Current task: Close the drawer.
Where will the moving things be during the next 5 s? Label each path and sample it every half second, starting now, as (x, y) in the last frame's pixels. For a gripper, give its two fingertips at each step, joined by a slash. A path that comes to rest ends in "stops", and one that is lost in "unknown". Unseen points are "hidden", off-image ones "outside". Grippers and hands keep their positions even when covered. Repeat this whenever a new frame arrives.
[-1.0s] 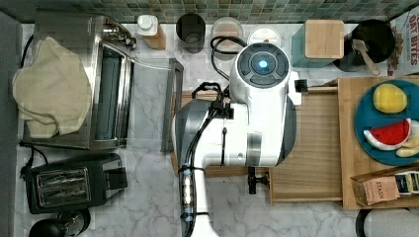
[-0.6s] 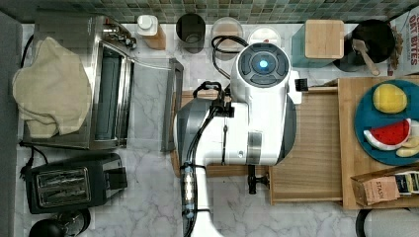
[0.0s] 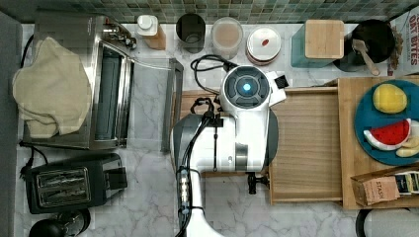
wooden drawer with black handle: (306, 145) (306, 145) (306, 145) (306, 145) (310, 145) (321, 145) (341, 145) (358, 145) (368, 145) stops
gripper: (243, 112)/(237, 110) (239, 129)/(234, 128) (238, 125)/(233, 124) (241, 126)/(236, 126) (246, 130)/(241, 129) (258, 132)/(253, 132) (287, 131)/(282, 131) (318, 132)/(313, 132) stops

